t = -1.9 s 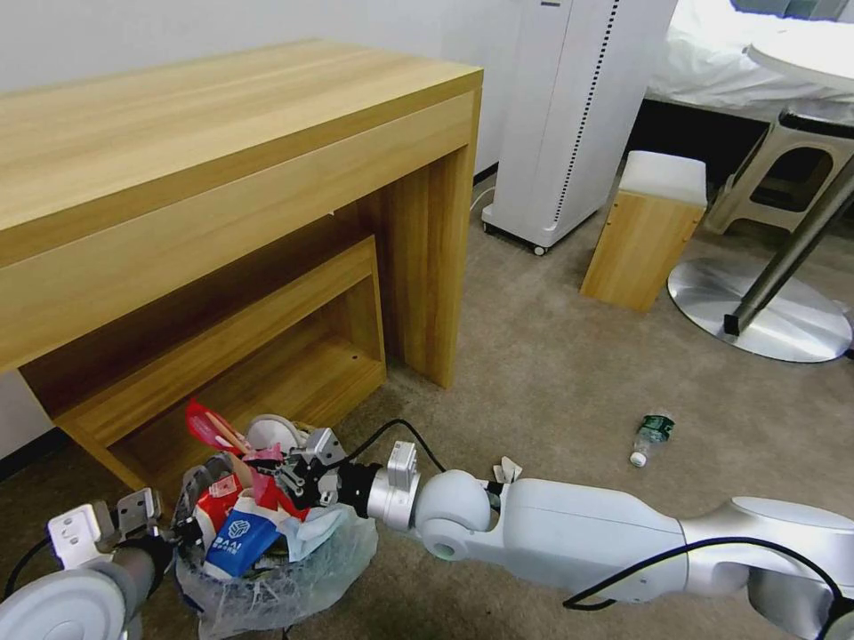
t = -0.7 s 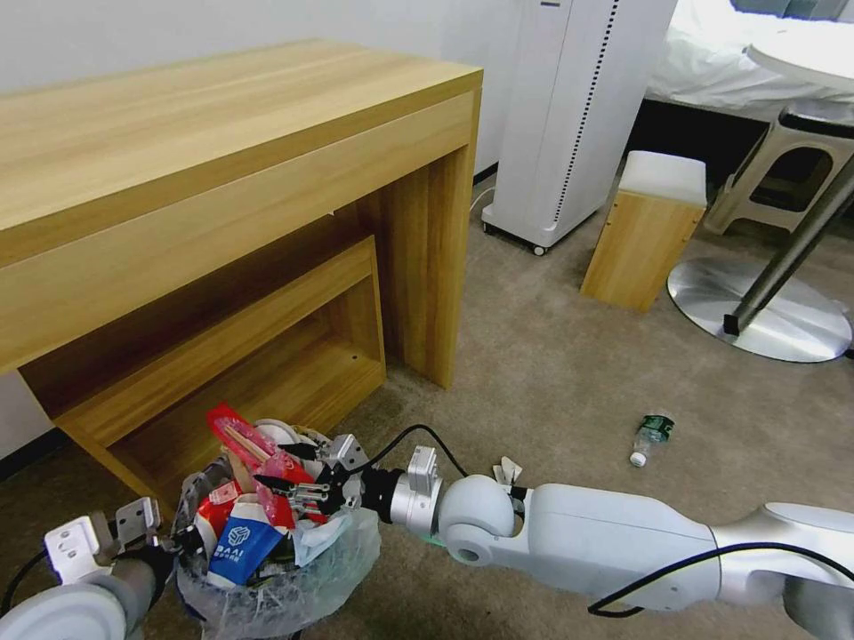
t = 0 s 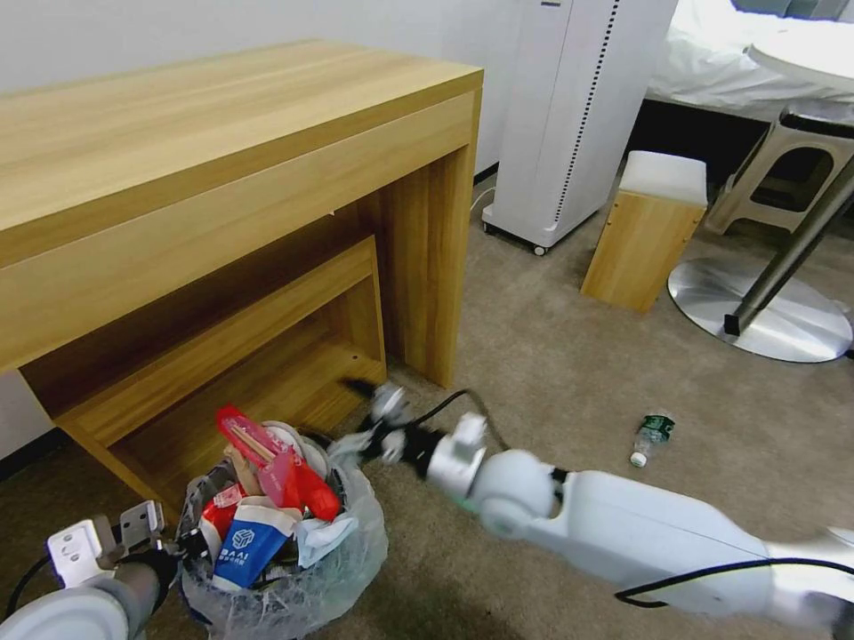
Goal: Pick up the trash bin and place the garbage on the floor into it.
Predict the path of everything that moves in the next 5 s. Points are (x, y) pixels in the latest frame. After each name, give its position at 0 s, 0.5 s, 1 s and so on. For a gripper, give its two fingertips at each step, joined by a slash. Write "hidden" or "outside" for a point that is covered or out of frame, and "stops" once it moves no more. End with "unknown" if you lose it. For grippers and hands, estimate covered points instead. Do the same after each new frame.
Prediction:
red plastic bag with chopsticks: (279, 464) (286, 461) (288, 461) (287, 466) (286, 470) (286, 475) stops
robot's right gripper: (345, 380)/(303, 428) (514, 332)/(468, 350) (574, 358)/(528, 363) (590, 407)/(546, 408) (553, 441)/(514, 445) (541, 455)/(503, 459) (510, 465)/(473, 471) (533, 465)/(495, 471) (521, 467)/(483, 473) (507, 472)/(481, 476) (502, 466)/(496, 467)

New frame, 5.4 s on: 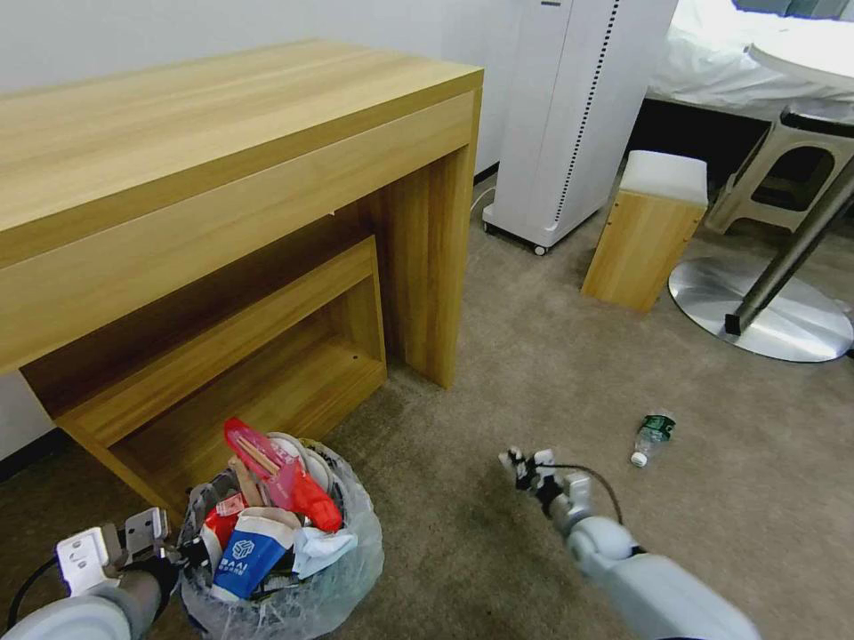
trash bin with plastic liner: (280, 541) (284, 538) (283, 537) (281, 536) (280, 537) (280, 537) (285, 538) (288, 541) (294, 537) (298, 536) (301, 535)
red plastic bag with chopsticks: (282, 476) (284, 470) (280, 467) (275, 465) (274, 463) (274, 462) (275, 461) (278, 467) (288, 468) (292, 468) (296, 467)
crumpled white paper: (512, 463) (430, 366) (359, 393) (291, 450) (272, 489) (266, 517) (262, 530) (241, 574) (246, 570) stops
robot's left gripper: (206, 539)/(206, 539) (208, 534)/(209, 534) (209, 536)/(209, 536) (203, 531)/(203, 530) (203, 533)/(204, 533) (205, 536)/(205, 536) (209, 536)/(209, 536) (209, 541)/(210, 541) (217, 540)/(218, 539) (220, 538)/(220, 538) (224, 534)/(224, 533)
robot's right gripper: (511, 440)/(511, 440) (430, 332)/(430, 333) (292, 411)/(292, 411) (272, 447)/(272, 447) (268, 489)/(268, 489) (269, 505)/(269, 505) (275, 498)/(252, 513) (287, 462)/(236, 496) (306, 392)/(256, 418) (362, 334)/(315, 354) (472, 329)/(424, 339)

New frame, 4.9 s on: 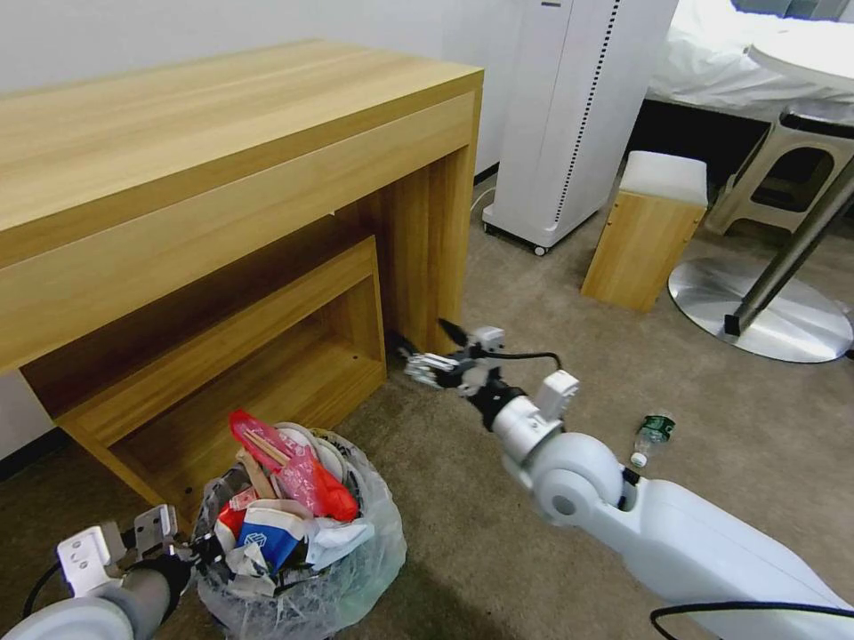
trash bin with plastic liner: (300, 535) (304, 535) (308, 533) (310, 532) (313, 533) (315, 535) stops
red plastic bag with chopsticks: (295, 467) (302, 468) (306, 467) (309, 467) (312, 468) (314, 472) stops
crumpled white paper: (250, 569) (254, 569) (256, 569) (258, 568) (261, 570) (262, 574) stops
plastic bottle with green label: (651, 439) (651, 439) (651, 439) (649, 437) (620, 423) (546, 399) (488, 384) (461, 381) (454, 394) (454, 420) (458, 463)
robot's left gripper: (222, 535)/(222, 534) (227, 530)/(227, 530) (231, 527)/(232, 527) (233, 526)/(233, 526) (235, 527)/(235, 527) (236, 531)/(237, 531) stops
robot's right gripper: (445, 323)/(397, 335) (527, 364)/(480, 372) (567, 386)/(518, 391) (572, 390)/(522, 394) (572, 386)/(521, 391) (575, 385)/(524, 391) (568, 386)/(517, 396) (558, 388)/(508, 399) (550, 390)/(501, 403) (550, 395)/(502, 407) (552, 397)/(503, 408)

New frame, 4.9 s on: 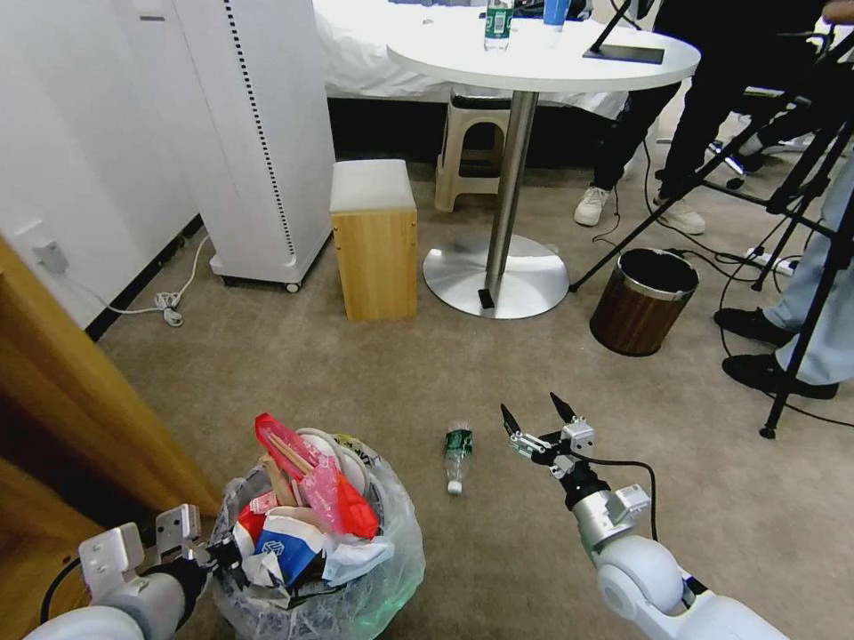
plastic bottle with green label: (458, 457) (460, 488) (462, 512) (462, 512) (462, 512) (461, 513) (458, 515) (459, 515) (463, 512) (477, 468) (441, 411)
robot's right gripper: (552, 396)/(503, 407) (556, 400)/(506, 411) (559, 430)/(511, 445) (506, 452)/(466, 463) (489, 468)/(449, 474) (475, 484)/(436, 485) (481, 498)/(442, 499) (478, 499)/(440, 500) (471, 495)/(455, 496) (480, 453)/(477, 453) (439, 358)/(436, 360)

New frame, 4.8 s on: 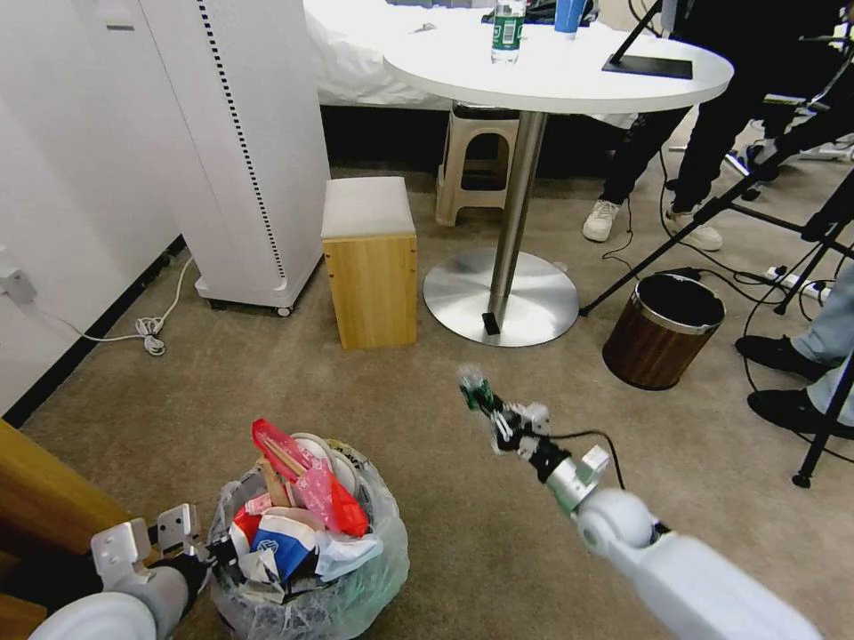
trash bin with plastic liner: (308, 541) (317, 543) (326, 544) (317, 544) (309, 544) (309, 545) (308, 545) (311, 545) (316, 542) (329, 526) (343, 516)
red plastic bag with chopsticks: (311, 477) (318, 477) (324, 477) (317, 478) (310, 479) (310, 480) (310, 479) (312, 481) (318, 478) (325, 460) (334, 452)
crumpled white paper: (260, 575) (270, 572) (279, 569) (272, 573) (266, 577) (263, 576) (262, 576) (262, 579) (262, 572) (273, 549) (288, 534)
plastic bottle with green label: (487, 408) (373, 416) (259, 424) (264, 466) (269, 508) (276, 516) (285, 523) (290, 530) (295, 525) (304, 506) (314, 494)
robot's left gripper: (235, 537)/(236, 537) (242, 537)/(243, 537) (253, 536)/(253, 536) (239, 535)/(239, 535) (236, 542)/(236, 542) (236, 544)/(237, 543) (235, 542)/(236, 542) (238, 545)/(238, 545) (237, 546)/(237, 546) (253, 519)/(253, 519) (271, 515)/(271, 515)
robot's right gripper: (474, 385)/(471, 387) (372, 343)/(369, 347) (254, 409)/(250, 413) (258, 452)/(255, 456) (261, 487)/(257, 490) (277, 486)/(266, 494) (285, 472)/(248, 499) (293, 448)/(246, 481) (318, 381)/(272, 406) (458, 292)/(414, 308) (490, 332)/(447, 344)

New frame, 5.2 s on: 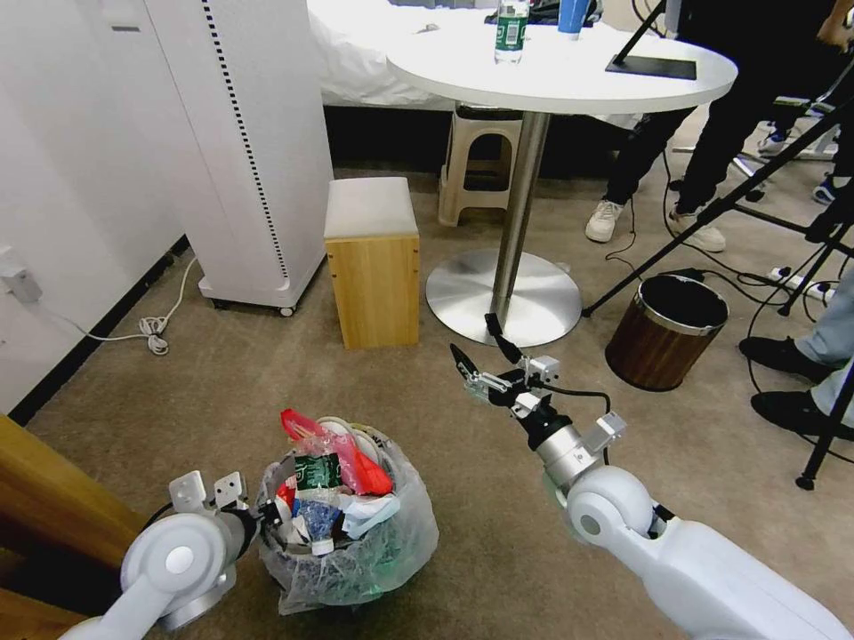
crumpled white paper: (294, 532) (296, 533) (296, 540) (298, 543) (295, 544) (295, 544) (295, 544) (295, 544) (294, 545) (290, 548) (287, 548)
plastic bottle with green label: (318, 493) (318, 496) (322, 504) (331, 505) (326, 507) (326, 507) (326, 507) (326, 507) (325, 507) (320, 509) (318, 509)
robot's left gripper: (276, 515)/(276, 515) (279, 521)/(280, 521) (252, 530)/(283, 515) (230, 535)/(288, 508) (227, 523)/(287, 496) (175, 477)/(242, 448) (161, 411)/(232, 397) (120, 396)/(201, 394) (91, 423)/(177, 412) (73, 452)/(165, 434) (58, 475)/(155, 456)
robot's right gripper: (496, 337)/(454, 348) (504, 344)/(461, 354) (502, 355)/(459, 365) (511, 362)/(467, 374) (527, 361)/(482, 372) (564, 347)/(517, 354) (676, 329)/(615, 335) (828, 381)/(742, 374) (772, 413)/(695, 405) (692, 430)/(624, 433) (663, 435)/(602, 440)

